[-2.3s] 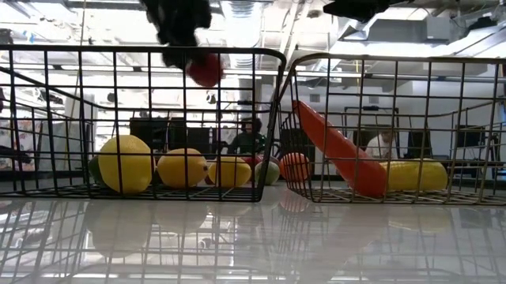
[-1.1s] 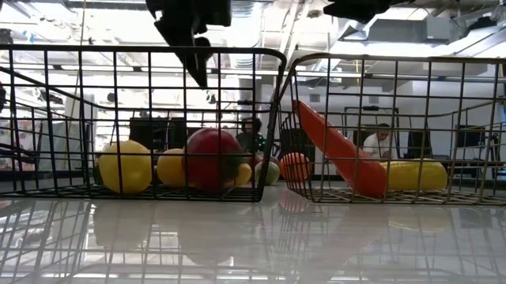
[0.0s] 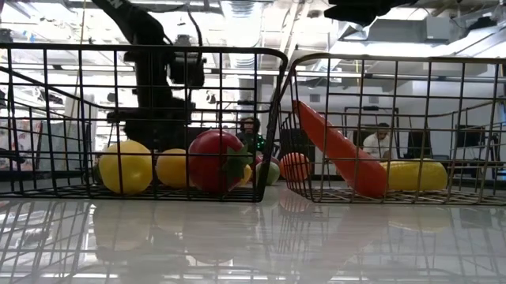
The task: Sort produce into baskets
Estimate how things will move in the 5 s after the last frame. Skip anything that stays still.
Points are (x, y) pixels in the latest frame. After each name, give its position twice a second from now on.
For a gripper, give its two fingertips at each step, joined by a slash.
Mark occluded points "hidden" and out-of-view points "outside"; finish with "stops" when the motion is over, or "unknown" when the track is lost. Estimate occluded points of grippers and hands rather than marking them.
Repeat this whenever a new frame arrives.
purple sweet potato: hidden hidden hidden hidden hidden hidden hidden hidden (232, 115) (286, 68) (330, 28)
robot's left gripper: (165, 160)/(147, 163) (175, 167)/(159, 172) (169, 169)/(164, 170) (183, 149)/(183, 149) (174, 155)/(167, 156) (182, 158)/(167, 162) (175, 180)/(158, 183) (169, 169)/(164, 170) (222, 124)/(218, 125) (275, 83)/(271, 82) (323, 46)/(322, 41)
robot's right gripper: (328, 3)/(324, 16) (328, 3)/(324, 16) (328, 3)/(324, 16) (328, 3)/(324, 16) (328, 3)/(324, 16) (328, 3)/(324, 16) (328, 4)/(324, 16) (328, 4)/(324, 16) (339, 9)/(337, 19) (346, 6)/(344, 17) outside/(347, 9)

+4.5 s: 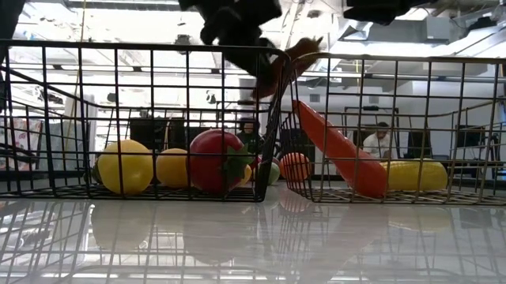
purple sweet potato: (286, 68) (330, 28) (335, 177) (337, 181) stops
purple sweet potato: hidden hidden hidden hidden hidden hidden hidden hidden (240, 154) (256, 109) (290, 76)
yellow corn cob: (408, 175) (408, 175) (432, 176) (437, 177) stops
robot's left gripper: (275, 83)/(271, 82) (323, 46)/(322, 41) (314, 75)/(312, 67) (265, 110)/(265, 105) (235, 140)/(242, 137) (229, 153)/(241, 151) (232, 167)/(246, 166) (232, 172)/(242, 175) (233, 167)/(235, 168) (269, 105)/(270, 102) (307, 66)/(308, 60)

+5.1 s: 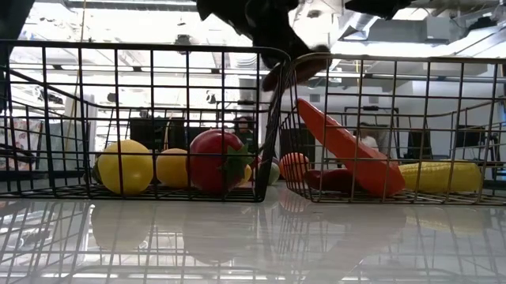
purple sweet potato: (296, 69) (309, 56) (325, 76) (347, 147) (356, 175) stops
orange carrot: (353, 151) (353, 151) (365, 158) (394, 175) (406, 181) stops
yellow corn cob: (437, 177) (437, 177) (440, 177) (446, 178) stops
robot's left gripper: (310, 61)/(310, 55) (326, 39)/(326, 31) (329, 34)/(329, 23) (281, 77)/(278, 73) (218, 65)/(217, 62) (151, 95)/(155, 95) (121, 113)/(124, 112) (124, 133)/(125, 131) (144, 148)/(139, 144) (136, 168)/(128, 162) (138, 167)/(130, 160)

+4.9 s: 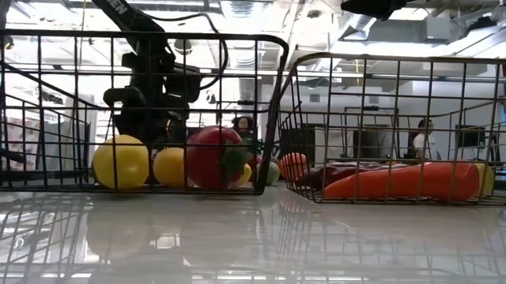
robot's left gripper: (141, 168)/(132, 162) (141, 160)/(130, 155) (151, 159)/(132, 154) (164, 155)/(144, 151) (166, 158)/(146, 156) (217, 128)/(209, 125) (251, 91)/(249, 86) (256, 94)/(252, 87) (235, 46)/(236, 41) (205, 62)/(209, 56) (202, 67)/(205, 62)
robot's right gripper: outside/(341, 9) outside/(341, 9) outside/(341, 10) outside/(341, 10) outside/(341, 10) (333, 9)/(332, 20) (295, 68)/(301, 75) (281, 120)/(290, 121) (287, 129)/(296, 130) (285, 163)/(295, 162) (285, 167)/(295, 167)

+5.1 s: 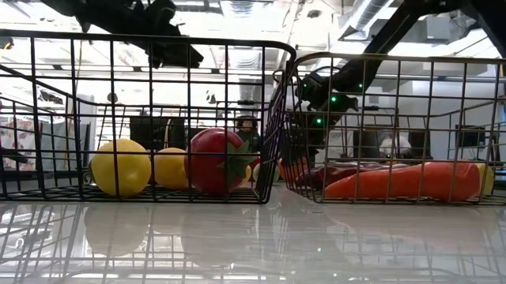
purple sweet potato: (334, 178) (334, 178) (334, 178) (334, 178) (334, 178) (334, 178) (335, 179) (335, 179) (339, 180) (345, 181) (345, 181)
purple sweet potato: (358, 175) (358, 175) (358, 175) (358, 175) (358, 175) (358, 175) (359, 175) (363, 176) (373, 177) (384, 178) (384, 178)
orange: (293, 167) (277, 122) (261, 77) (235, 91) (217, 166) hidden hidden hidden hidden hidden hidden
orange carrot: (407, 181) (407, 181) (407, 181) (407, 181) (407, 181) (407, 181) (408, 182) (412, 182) (428, 183) (448, 185) (448, 185)
yellow corn cob: (449, 178) (449, 178) (449, 178) (449, 178) (449, 178) (449, 178) (450, 178) (452, 178) (462, 178) (474, 178) (474, 178)
gold wire basket: (395, 129) (395, 129) (395, 129) (395, 129) (395, 129) (395, 129) (395, 129) (397, 127) (400, 122) (405, 117) (405, 117)
robot's left gripper: (199, 66)/(203, 61) (191, 58)/(194, 53) (189, 63)/(193, 60) (190, 58)/(195, 56) (190, 58)/(195, 55) (190, 60)/(194, 56) (189, 62)/(193, 59) stops
robot's right gripper: (285, 167)/(294, 167) (286, 147)/(294, 149) (255, 63)/(256, 77) (243, 13)/(235, 42) (242, 19)/(238, 46) (252, 91)/(261, 99) (277, 149)/(280, 152) (278, 149)/(269, 144) (275, 149)/(256, 136) (271, 149)/(254, 137) (274, 176)/(256, 166)

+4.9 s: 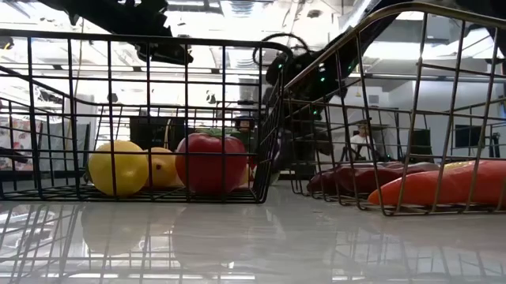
small green fruit: (267, 173) (277, 173) (278, 173) (280, 173) (281, 173) (282, 173) (286, 173) (283, 161) (270, 132) (255, 95) (240, 73)
robot's right gripper: (272, 171)/(253, 160) (268, 174)/(259, 168) (253, 155)/(252, 155) (261, 150)/(259, 149) (276, 156)/(263, 152) (288, 163)/(274, 161) (290, 173)/(277, 170) (290, 173)/(279, 171) (281, 157)/(272, 155) (257, 101)/(249, 99) (240, 61)/(228, 63)

